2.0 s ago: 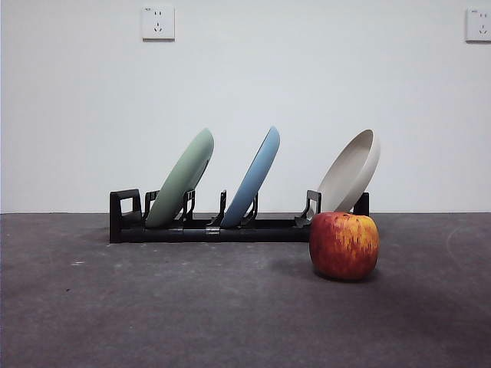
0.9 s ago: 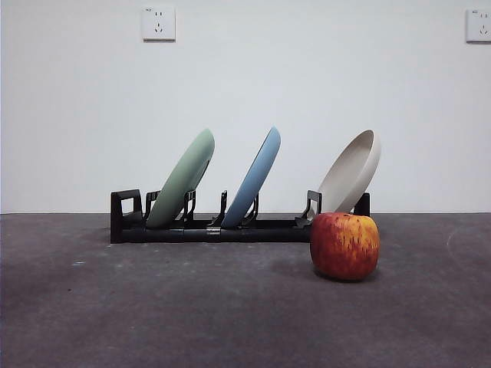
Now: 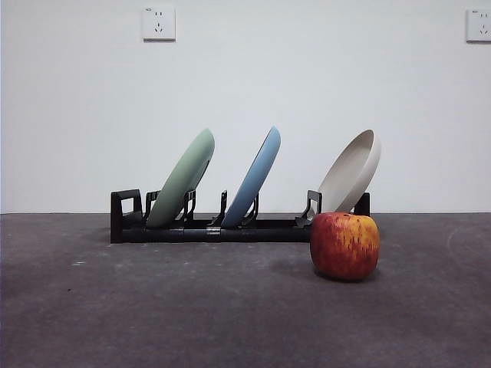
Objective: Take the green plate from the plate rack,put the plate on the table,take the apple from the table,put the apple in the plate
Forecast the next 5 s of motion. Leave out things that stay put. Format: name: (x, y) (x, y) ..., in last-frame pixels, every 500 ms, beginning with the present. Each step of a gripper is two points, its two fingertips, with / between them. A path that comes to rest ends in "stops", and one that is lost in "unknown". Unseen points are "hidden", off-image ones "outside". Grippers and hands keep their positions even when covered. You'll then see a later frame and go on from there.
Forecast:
green plate: (180, 179) (180, 179) (180, 179) (180, 179) (180, 175) (168, 131) (145, 62) (169, 184) (192, 270) (195, 281) (195, 281)
left gripper: outside outside (161, 97)/(202, 79) (184, 147)/(220, 143) (193, 147)/(208, 149) (187, 127)/(199, 130) outside (194, 169)/(205, 182) (201, 279)/(213, 298) (188, 265)/(229, 301) outside

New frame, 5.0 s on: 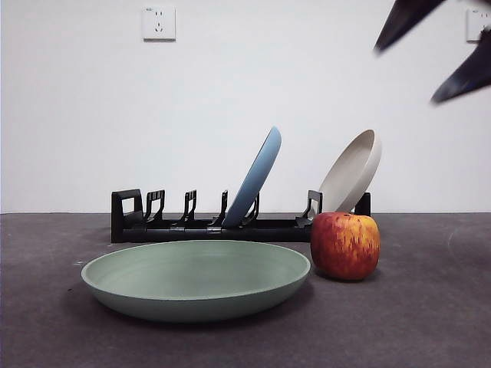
red-yellow apple: (344, 246) (344, 246) (344, 246) (351, 246) (299, 178) (232, 244) (221, 251) stops
right gripper: (377, 51)/(433, 101) (319, 205)/(379, 218) (311, 239)/(377, 244) (320, 253)/(381, 251) (268, 182)/(330, 184) (198, 257)/(263, 242) (191, 252)/(258, 235) (209, 179)/(285, 181) outside outside outside

